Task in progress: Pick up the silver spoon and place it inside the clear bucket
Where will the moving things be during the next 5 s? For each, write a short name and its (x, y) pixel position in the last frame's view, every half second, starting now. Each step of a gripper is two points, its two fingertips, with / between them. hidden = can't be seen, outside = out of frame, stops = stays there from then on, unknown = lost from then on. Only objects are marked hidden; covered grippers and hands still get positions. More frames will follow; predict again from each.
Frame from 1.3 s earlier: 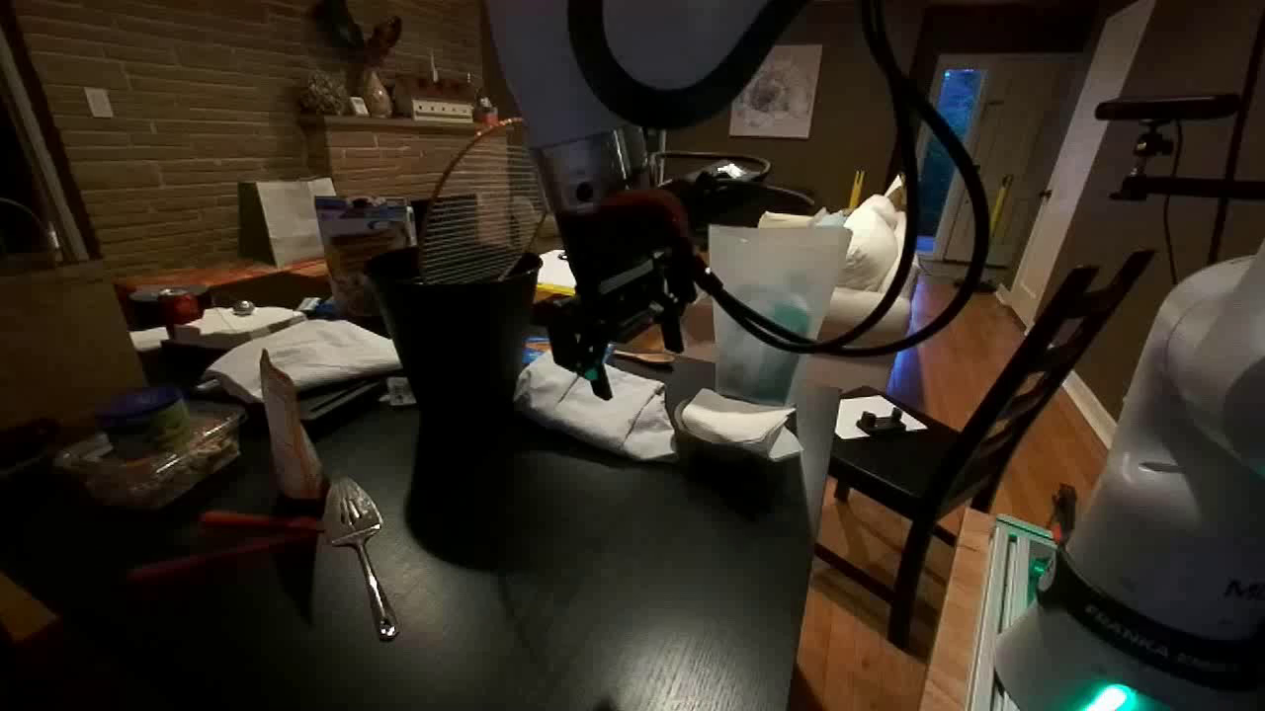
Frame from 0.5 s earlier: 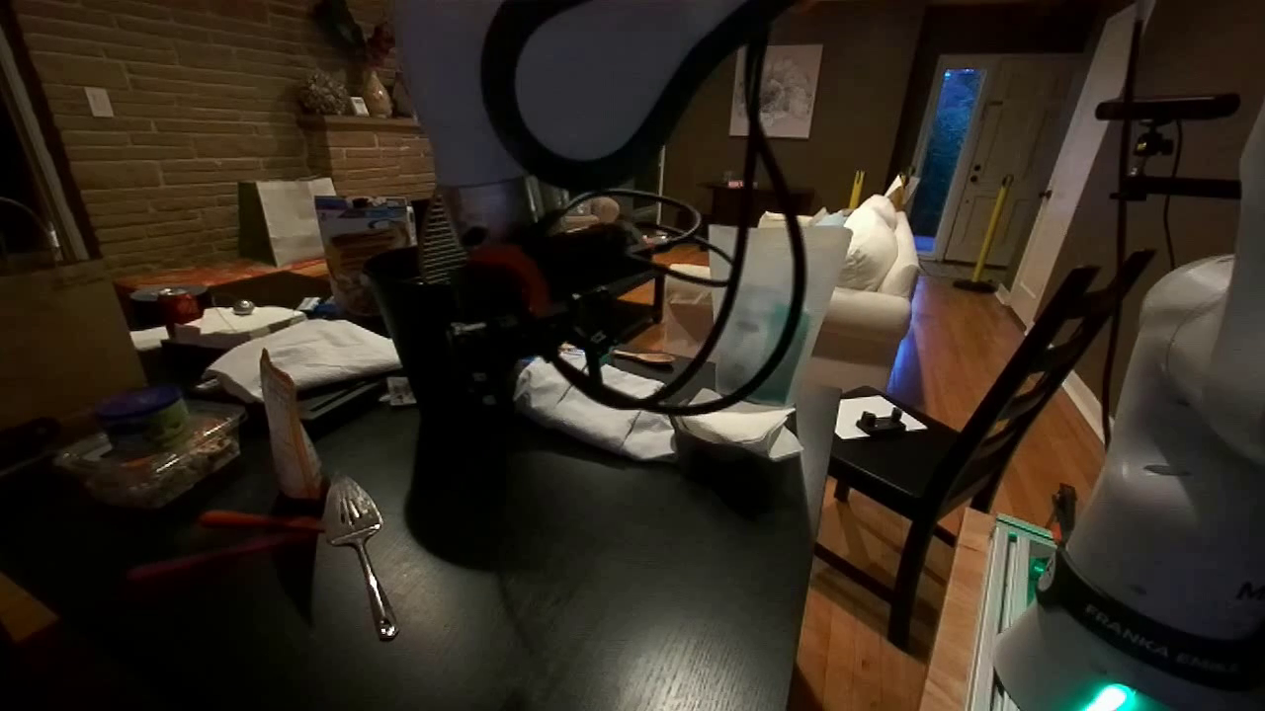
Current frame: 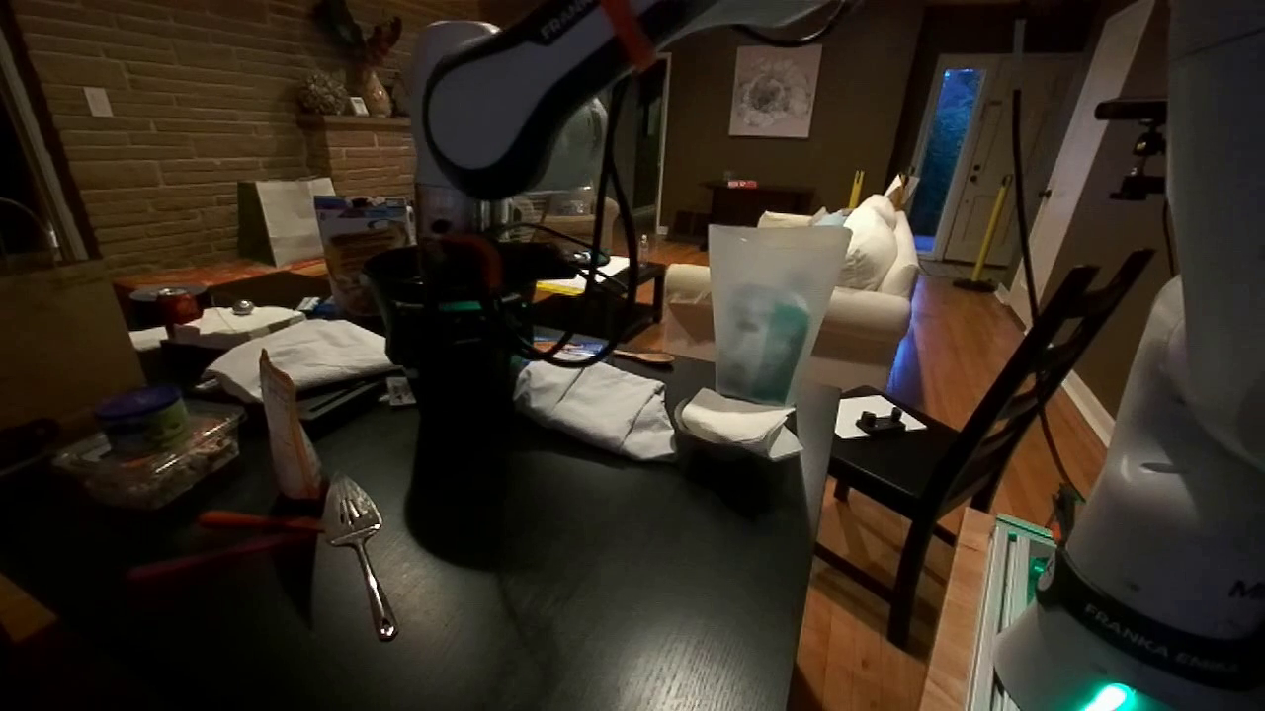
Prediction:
silver slotted serving spoon: (362, 547) (362, 547) (362, 547) (362, 547) (362, 547) (362, 547) (362, 547) (361, 548) (357, 555) (353, 561) (355, 504)
gripper: (504, 383)/(429, 397) (474, 401)/(403, 409) (438, 437)/(354, 441) (420, 506)/(340, 521) (440, 511)/(363, 532) (410, 526)/(330, 552) (391, 527)/(311, 544) (391, 539)/(329, 553) (374, 549)/(354, 553) (367, 550)/(358, 552) (358, 493)/(349, 495)

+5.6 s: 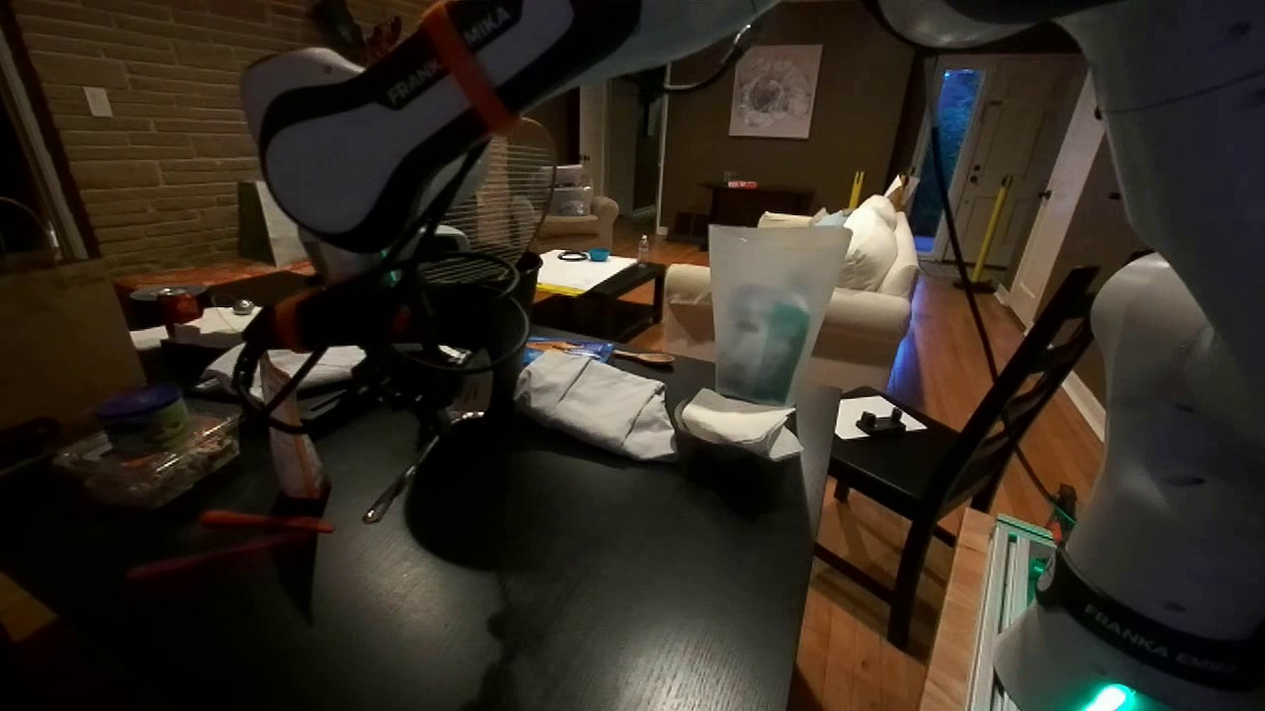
silver slotted serving spoon: (427, 456) (489, 413) (551, 369) (556, 363) (597, 304) (655, 178) (704, 130) (746, 141) (758, 184) (763, 215) (768, 251)
gripper: (447, 431)/(440, 431) (514, 418)/(506, 418) (561, 372)/(552, 373) (562, 370)/(553, 372) (605, 315)/(597, 315) (661, 172)/(654, 172) (707, 109)/(701, 110) (758, 85)/(752, 86) (798, 100)/(792, 102) (787, 118)/(781, 120) (793, 149)/(787, 150)

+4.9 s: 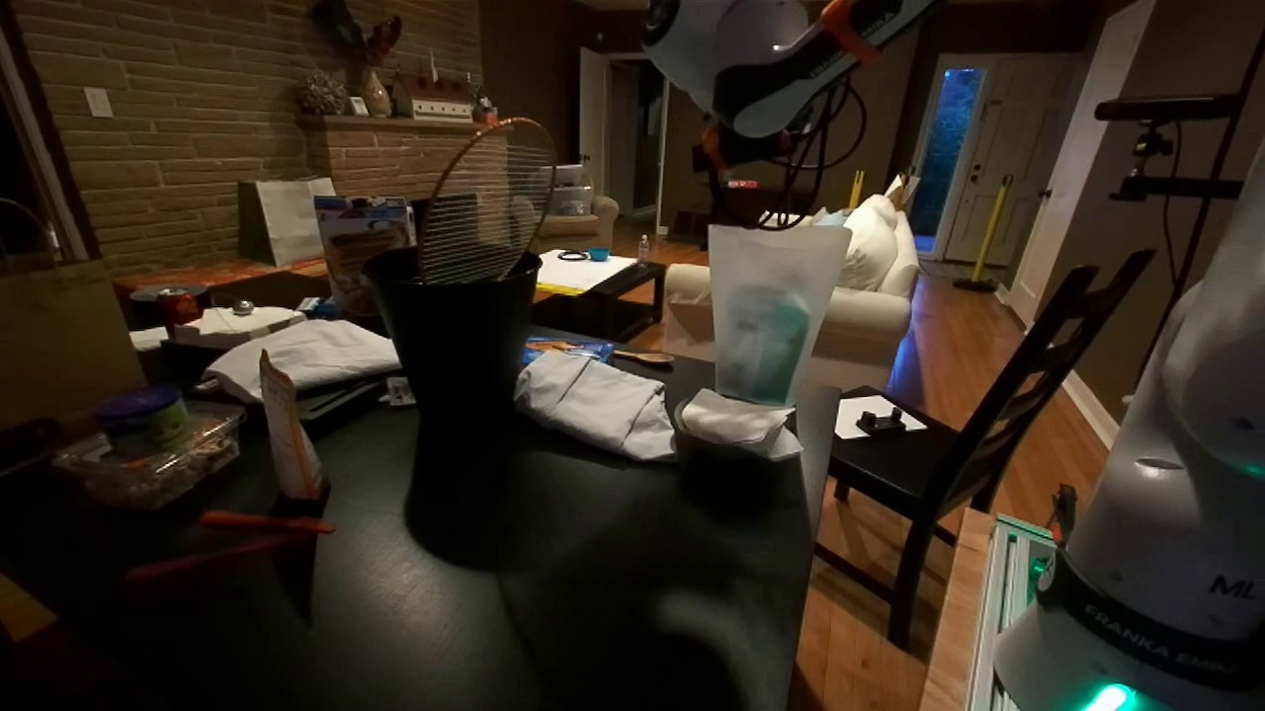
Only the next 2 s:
silver slotted serving spoon: (769, 237) (765, 289) (762, 325) (761, 338) (760, 350)
gripper: (792, 143)/(787, 144) (794, 181)/(788, 182) (783, 223)/(779, 225) (788, 230)/(772, 236) (796, 173)/(755, 184)

